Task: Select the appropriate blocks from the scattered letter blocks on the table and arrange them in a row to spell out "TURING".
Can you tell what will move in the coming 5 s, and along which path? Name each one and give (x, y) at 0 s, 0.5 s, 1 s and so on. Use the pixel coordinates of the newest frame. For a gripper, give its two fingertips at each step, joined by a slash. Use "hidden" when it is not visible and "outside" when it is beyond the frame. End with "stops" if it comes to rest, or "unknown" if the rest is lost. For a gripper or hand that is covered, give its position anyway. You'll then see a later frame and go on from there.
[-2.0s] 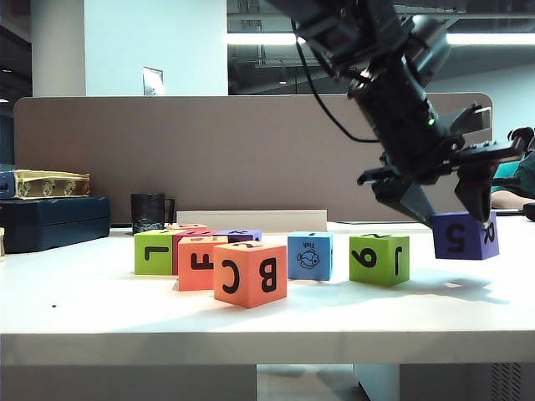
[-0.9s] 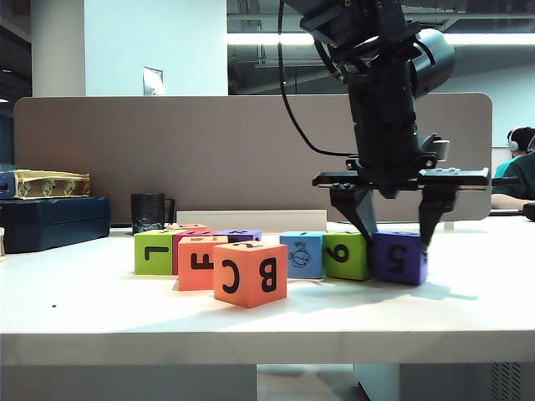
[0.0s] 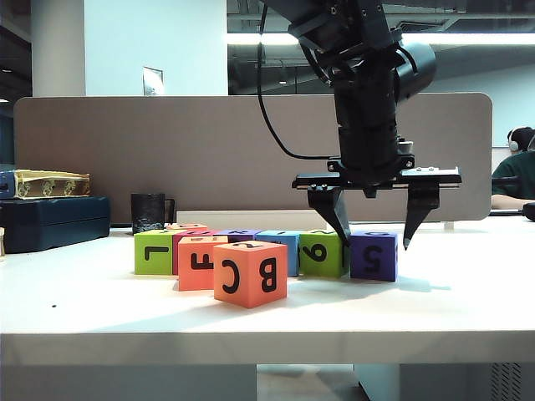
purple block marked 5: (374, 256) (374, 256) (374, 256) (374, 256) (370, 256) (358, 254) (344, 252) (335, 252) stops
green block marked 9: (324, 253) (324, 253) (324, 253) (324, 253) (322, 253) (314, 252) (303, 251) (294, 251) stops
blue block with fish picture: (278, 253) (278, 253) (278, 253) (278, 253) (277, 253) (272, 253) (260, 253) (252, 253) stops
purple letter block: (237, 252) (237, 252) (237, 252) (237, 252) (236, 252) (231, 252) (220, 252) (212, 252) stops
pink block marked P: (196, 253) (196, 253) (196, 253) (196, 253) (195, 253) (191, 253) (181, 253) (172, 252) stops
green block marked L: (158, 252) (158, 252) (158, 252) (158, 252) (157, 252) (154, 252) (144, 251) (136, 251) stops
robot's left gripper: (350, 243)/(405, 246) (351, 228)/(405, 230) (400, 186)/(439, 187) (439, 201)/(445, 201) (420, 244)/(424, 245) (392, 245)/(395, 246) (377, 246)/(380, 246) (373, 244)/(376, 244) (363, 196)/(365, 197) (311, 222)/(312, 222) (298, 229)/(299, 229)

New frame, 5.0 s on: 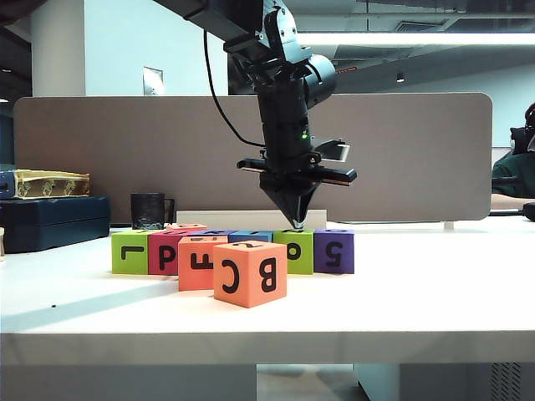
purple block marked 5: (334, 251) (339, 252) (345, 252) (348, 252) (349, 252) (349, 252) (352, 253) (354, 255) (354, 255) (353, 255) (341, 255)
green block marked 9: (293, 251) (297, 253) (299, 253) (297, 252) (310, 254) (310, 254) (310, 254) (310, 254) (310, 254) (310, 254) (299, 254)
robot's left gripper: (298, 228)/(299, 228) (296, 233)/(296, 233) (306, 235)/(307, 235) (296, 234)/(297, 234) (310, 226)/(310, 227) (342, 216)/(343, 216) (348, 232)/(349, 232) (355, 234)/(356, 234) (362, 227)/(363, 228) (395, 233)/(396, 233) (368, 241)/(369, 242)

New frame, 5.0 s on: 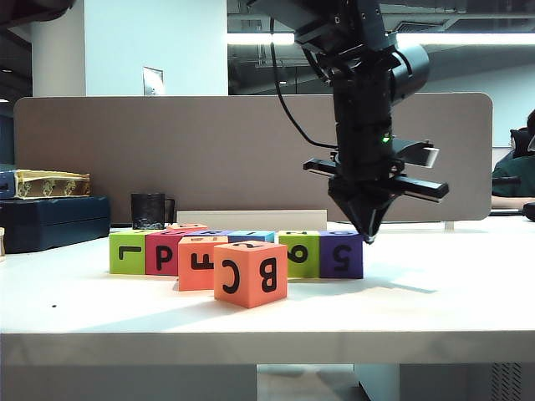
purple block marked 5: (341, 255) (329, 255) (324, 255) stops
green block marked 9: (299, 254) (288, 254) (283, 254) stops
robot's left gripper: (369, 241)/(370, 241) (356, 245)/(357, 245) (359, 214)/(360, 214) (284, 142)/(284, 142) (172, 97)/(173, 97) (144, 75)/(145, 75) (138, 60)/(139, 60) outside outside outside outside

